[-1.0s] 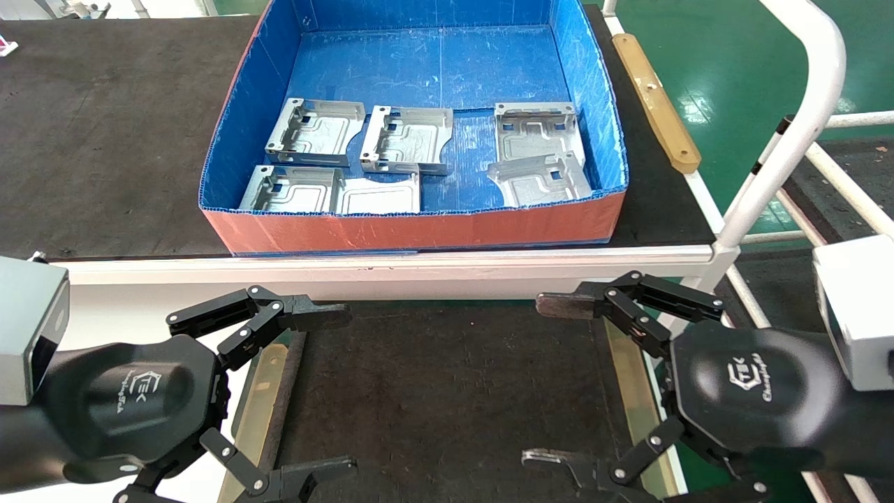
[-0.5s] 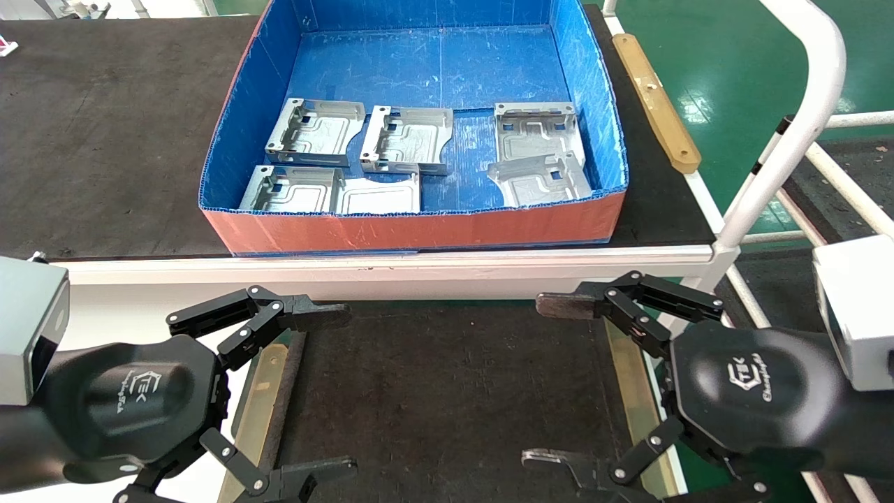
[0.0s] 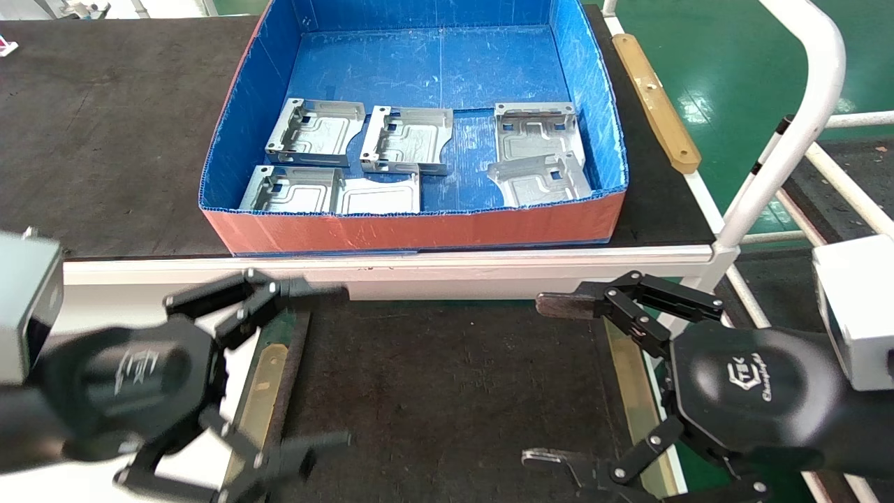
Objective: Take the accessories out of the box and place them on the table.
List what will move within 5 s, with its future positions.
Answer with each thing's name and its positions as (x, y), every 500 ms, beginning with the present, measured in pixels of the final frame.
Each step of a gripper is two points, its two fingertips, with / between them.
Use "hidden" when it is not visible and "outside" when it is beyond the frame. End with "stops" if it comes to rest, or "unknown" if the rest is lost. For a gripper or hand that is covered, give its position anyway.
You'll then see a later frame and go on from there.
robot's left gripper: (346, 382)/(336, 280) (382, 267)/(354, 202) (399, 194)/(363, 147) (396, 130)/(354, 91) (379, 112)/(335, 78) (382, 114)/(337, 84) (385, 124)/(340, 98) (384, 123)/(342, 98) (381, 118)/(350, 99) (374, 112)/(361, 104) (374, 94)/(367, 90)
robot's right gripper: (567, 436)/(569, 319) (567, 436)/(569, 319) (567, 436)/(569, 319) (567, 436)/(569, 319) (567, 436)/(569, 319) (567, 436)/(569, 319) (567, 436)/(569, 319) (566, 433)/(568, 320) (556, 416)/(558, 331) (546, 389)/(548, 351) (544, 374)/(545, 364)

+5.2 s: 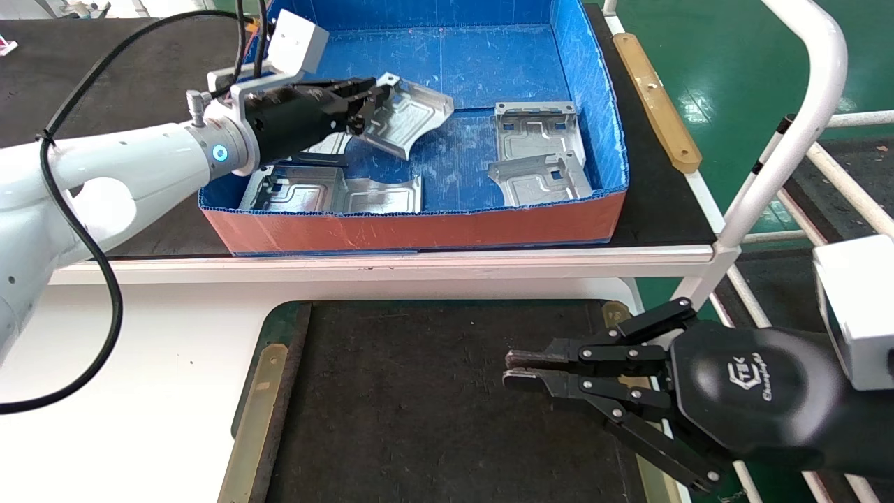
silver metal bracket: (401, 116) (393, 114) (384, 112) (408, 233) (431, 354) (472, 427) (515, 416) (530, 398) (547, 402) (553, 405) (556, 407)
robot's left gripper: (372, 80)/(365, 76) (360, 49)/(352, 43) (365, 66)/(359, 57) (384, 174)/(379, 163) (415, 319)/(413, 307) (484, 376)/(483, 365) (513, 365)/(512, 356) (528, 354)/(527, 345) (551, 358)/(550, 349) (559, 361)/(558, 350) (557, 368)/(553, 343)
robot's right gripper: (544, 373)/(545, 365) (545, 384)/(547, 355) (553, 411)/(556, 334) (564, 431)/(566, 322) stops

